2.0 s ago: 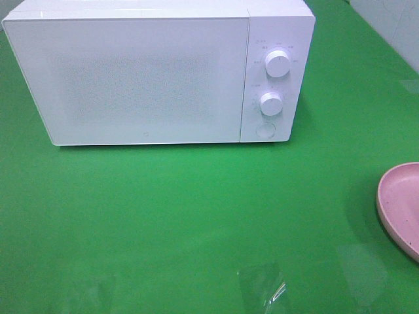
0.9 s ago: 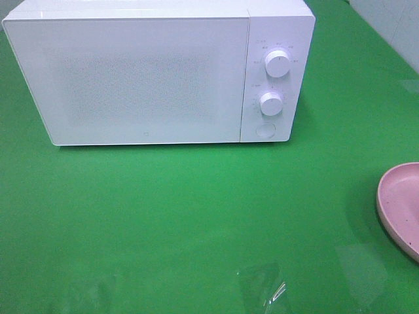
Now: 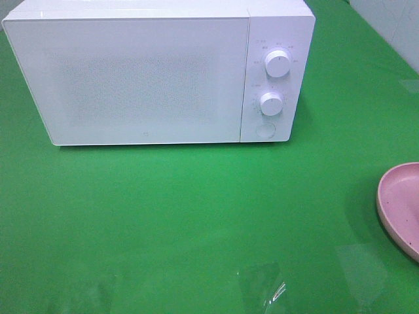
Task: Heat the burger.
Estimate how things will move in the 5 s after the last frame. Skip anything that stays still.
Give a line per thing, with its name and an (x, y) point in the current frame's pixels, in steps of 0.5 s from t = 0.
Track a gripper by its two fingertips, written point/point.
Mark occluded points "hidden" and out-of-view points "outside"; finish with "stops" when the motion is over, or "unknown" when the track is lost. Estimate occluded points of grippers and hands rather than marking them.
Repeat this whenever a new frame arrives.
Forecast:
black robot gripper: outside outside (401, 110)/(386, 73) (360, 114)/(350, 86) (315, 135)/(307, 111) (282, 156)/(278, 134) (292, 157)/(299, 141) (287, 164)/(296, 164) (282, 156)/(290, 156) (273, 141)/(280, 141) (267, 131)/(273, 131)

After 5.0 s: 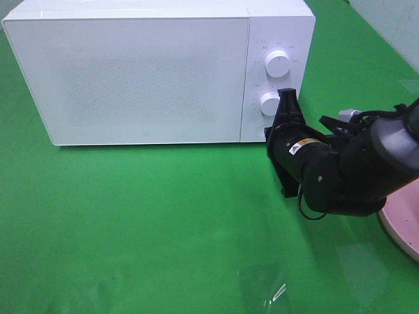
white microwave door: (134, 82) (134, 82) (134, 82) (131, 90) (113, 117) (85, 139) (79, 143) stops
black robot gripper: (267, 132)/(273, 132) (265, 131)/(270, 131) (263, 130)/(269, 130) (263, 129)/(268, 129) (262, 129)/(267, 129) (263, 129)/(268, 129) (263, 133)/(268, 133) (259, 149)/(265, 146) (264, 168)/(268, 162) (280, 192)/(279, 185) (314, 213)/(314, 203)

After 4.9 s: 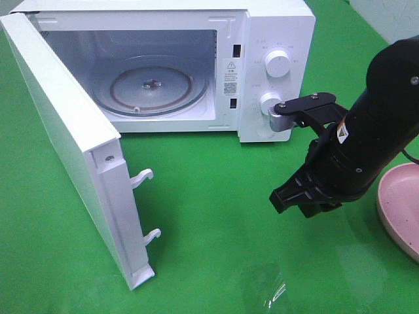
pink plate: (418, 215) (418, 215) (418, 215) (418, 215) (418, 215) (418, 215) (418, 215) (418, 214) (418, 206) (418, 188) (418, 169)
black robot gripper: (308, 215)/(308, 205) (352, 201)/(354, 189) (397, 189)/(401, 175) (400, 196)/(411, 184) (382, 211)/(408, 202) (368, 222)/(411, 215) (374, 225)/(399, 221) (385, 226)/(398, 220) (395, 223)/(406, 217) (403, 213)/(412, 206) (408, 202)/(417, 193)

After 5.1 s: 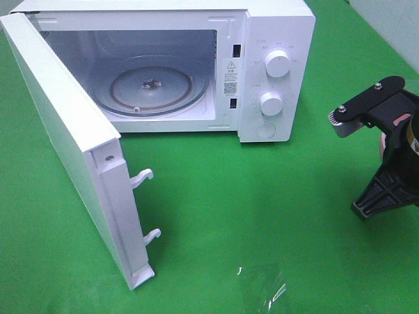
pink plate: (418, 165) (418, 163) (418, 160) (418, 178) (399, 189) (365, 190) (340, 181) (329, 176) (304, 186) (286, 200) (278, 224)
burger: hidden hidden (418, 123) (418, 144) (399, 151) (362, 145) (331, 134) (313, 130) (280, 141) (256, 155) (251, 177)
black robot gripper: (409, 200)/(418, 191) (414, 202)/(418, 192) (418, 204)/(418, 193) (418, 229)/(418, 216) (418, 245)/(418, 229) (414, 239)/(414, 224) (393, 233)/(393, 219) (379, 238)/(376, 224) (357, 255)/(350, 241) (340, 274)/(331, 260) (337, 298)/(327, 282)

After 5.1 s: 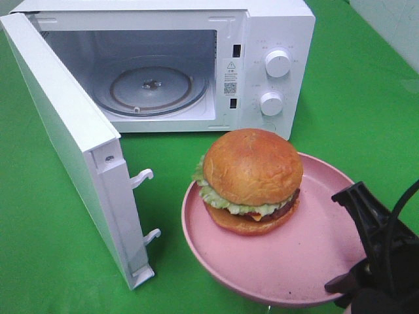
pink plate: (277, 228) (289, 203) (268, 196) (243, 169) (210, 151) (182, 138) (168, 126) (160, 121) (156, 115) (154, 111) (152, 108)
burger: (250, 181) (268, 159) (243, 157) (222, 133) (193, 118) (167, 108) (154, 97) (147, 94) (144, 90) (144, 86) (142, 84)
black robot gripper: (336, 302)/(327, 287) (337, 267)/(331, 255) (323, 257)/(315, 245) (294, 223)/(287, 212) (257, 197)/(251, 187) (223, 177)/(219, 168) (205, 161)/(201, 152) (194, 153)/(190, 145) (187, 146)/(184, 138) (182, 139)/(179, 131) (178, 135)/(176, 127)

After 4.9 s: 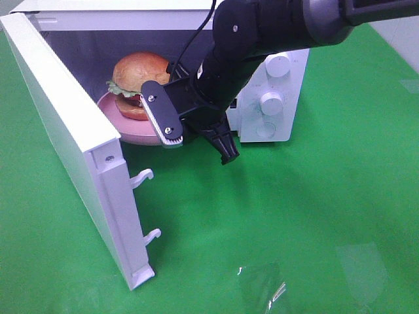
pink plate: (153, 109) (150, 104) (147, 95) (145, 90) (143, 87) (144, 88) (144, 85) stops
burger: (142, 86) (142, 79) (140, 70) (139, 66) (137, 64) (139, 65) (141, 63) stops
black robot gripper: (179, 136)/(177, 128) (175, 130)/(172, 122) (170, 123)/(167, 114) (166, 118)/(164, 109) (162, 115)/(160, 106) (161, 114)/(159, 105) (160, 110)/(158, 102) (160, 109)/(158, 97) (161, 113)/(158, 91) (163, 121)/(159, 88) (168, 126)/(166, 90)

